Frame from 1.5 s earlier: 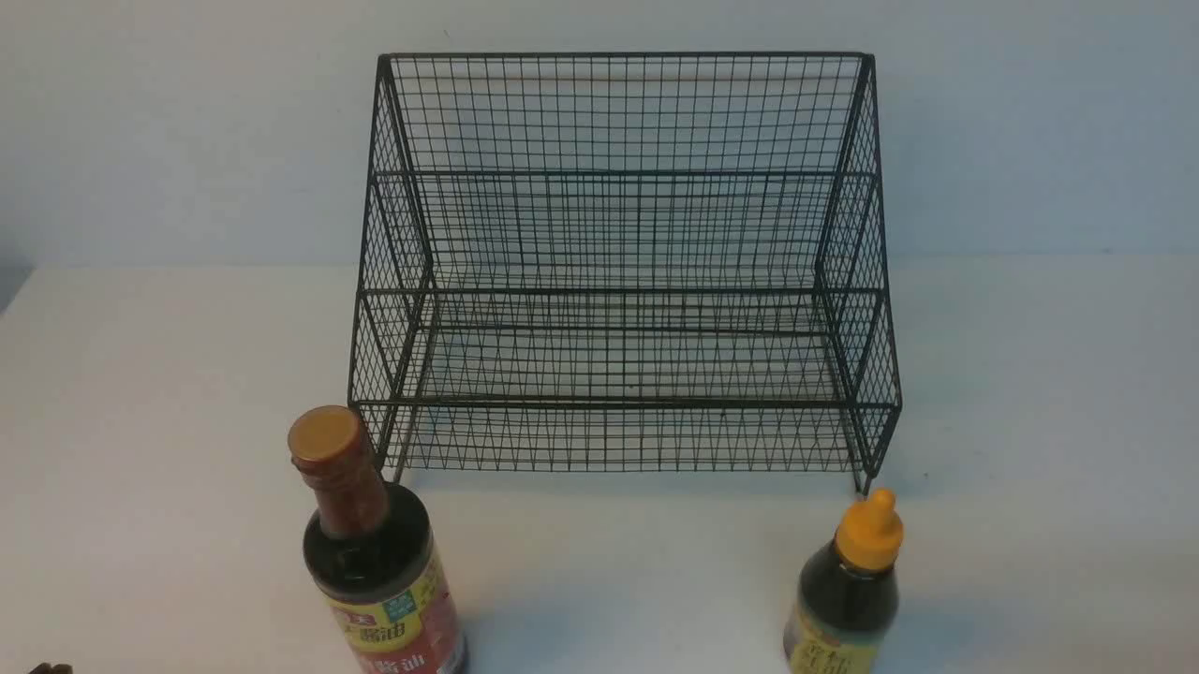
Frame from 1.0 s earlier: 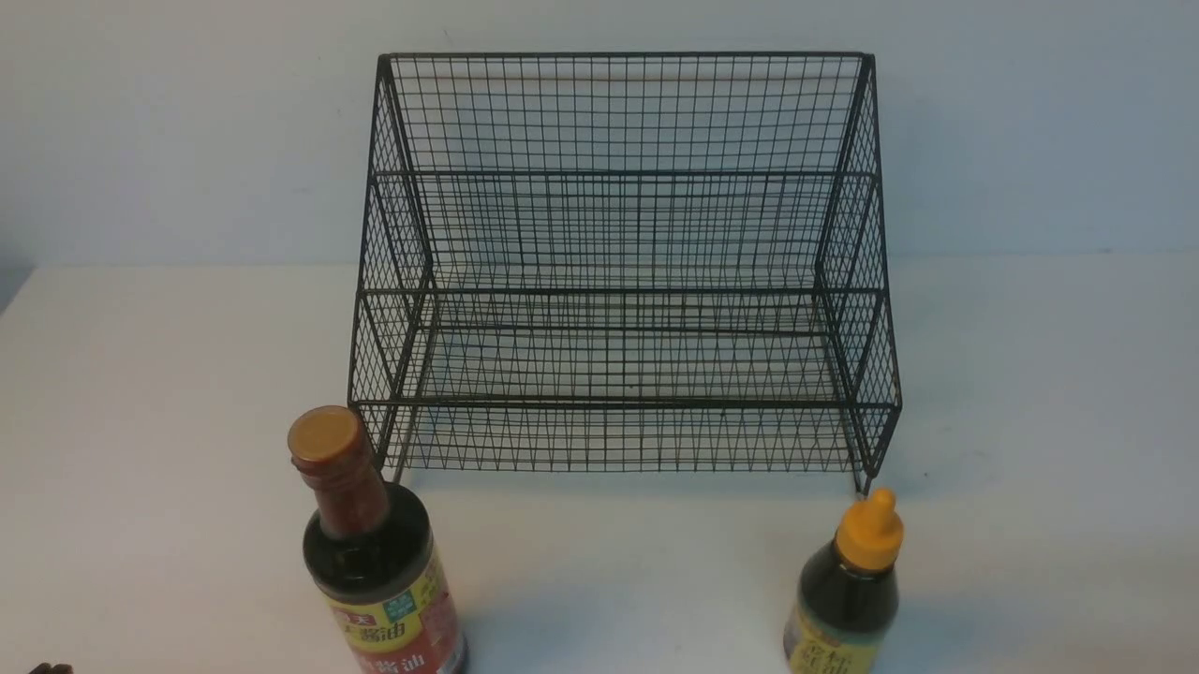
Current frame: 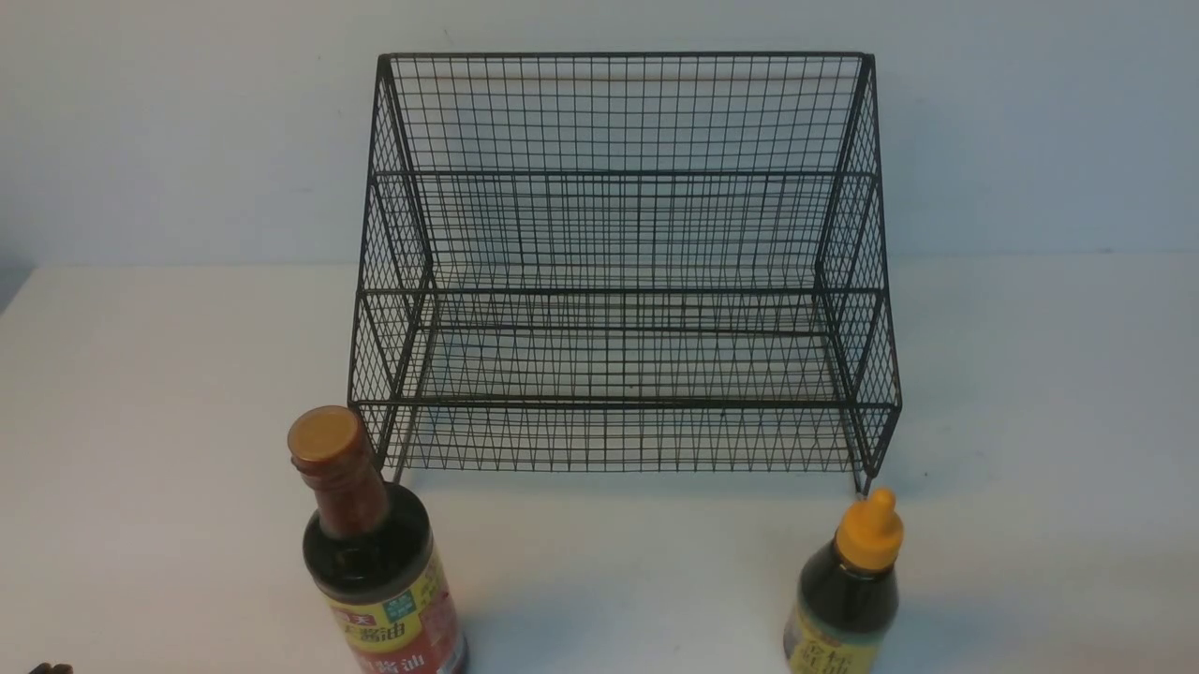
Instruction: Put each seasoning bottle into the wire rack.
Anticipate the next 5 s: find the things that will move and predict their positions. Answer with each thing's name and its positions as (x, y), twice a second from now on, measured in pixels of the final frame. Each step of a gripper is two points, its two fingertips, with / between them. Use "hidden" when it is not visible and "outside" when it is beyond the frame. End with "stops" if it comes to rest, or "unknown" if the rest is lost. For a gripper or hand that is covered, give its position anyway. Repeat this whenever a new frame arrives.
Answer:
tall soy sauce bottle with red label: (378, 567) (378, 567) (378, 567) (378, 567) (378, 567) (378, 567) (375, 565) (378, 464) (399, 285) (428, 200) (443, 176)
robot's left gripper: outside (202, 647)/(202, 647) (132, 576)/(132, 576) (257, 510)/(324, 544) (254, 387)/(349, 444) (325, 437)/(403, 487) (330, 403)/(407, 452) (363, 403)/(399, 428) outside outside outside

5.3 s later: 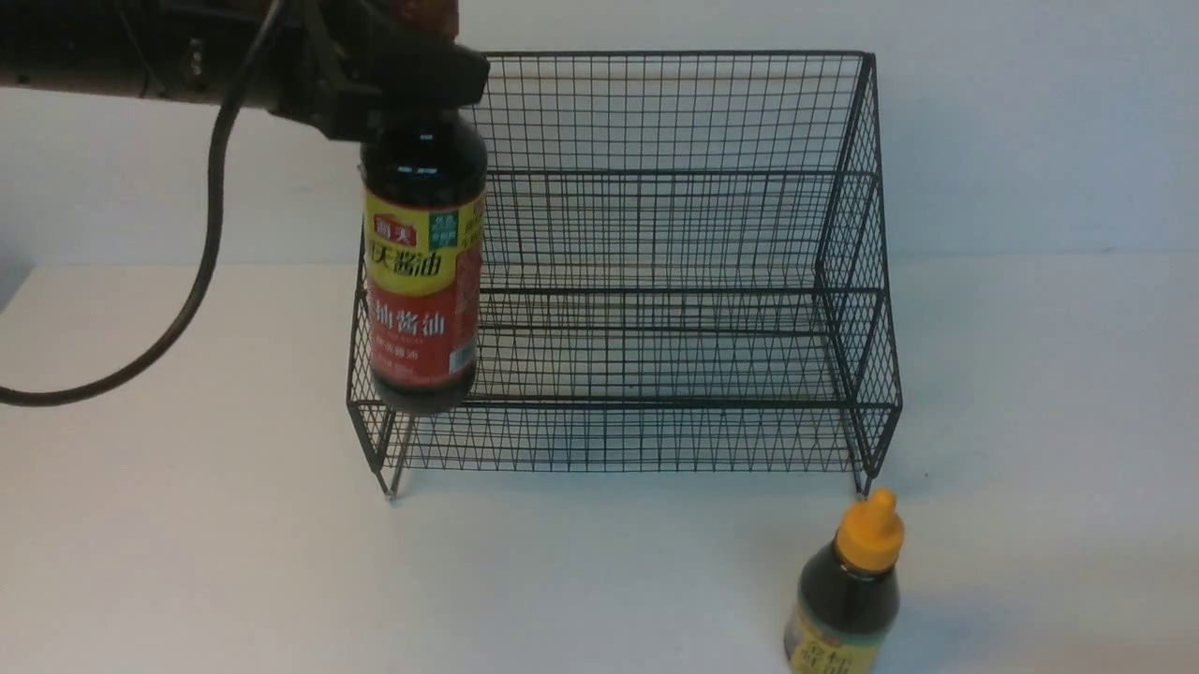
tall soy sauce bottle with red label: (423, 225) (422, 211) (438, 223) (461, 284) (472, 318) (472, 318) (484, 318) stops
robot's left gripper: (449, 25)/(475, 45) (433, 26)/(461, 41) (452, 47)/(478, 57) (461, 172)/(482, 188) (461, 175)/(481, 191) (461, 172)/(482, 188) (469, 132)/(501, 148) (249, 7)/(259, 11) (176, 444)/(176, 444) (189, 519)/(189, 519) (156, 449)/(156, 449)

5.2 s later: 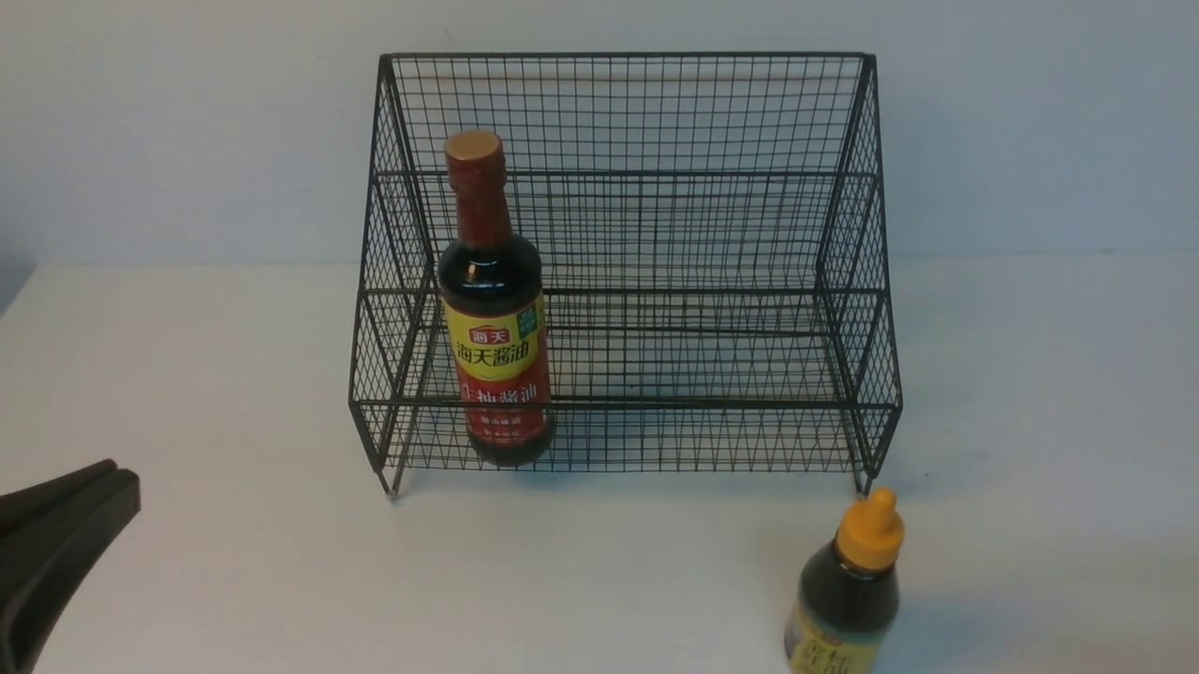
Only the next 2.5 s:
robot's left gripper: (155, 475)/(155, 475) (54, 647)/(54, 647) (44, 670)/(44, 670) outside stops

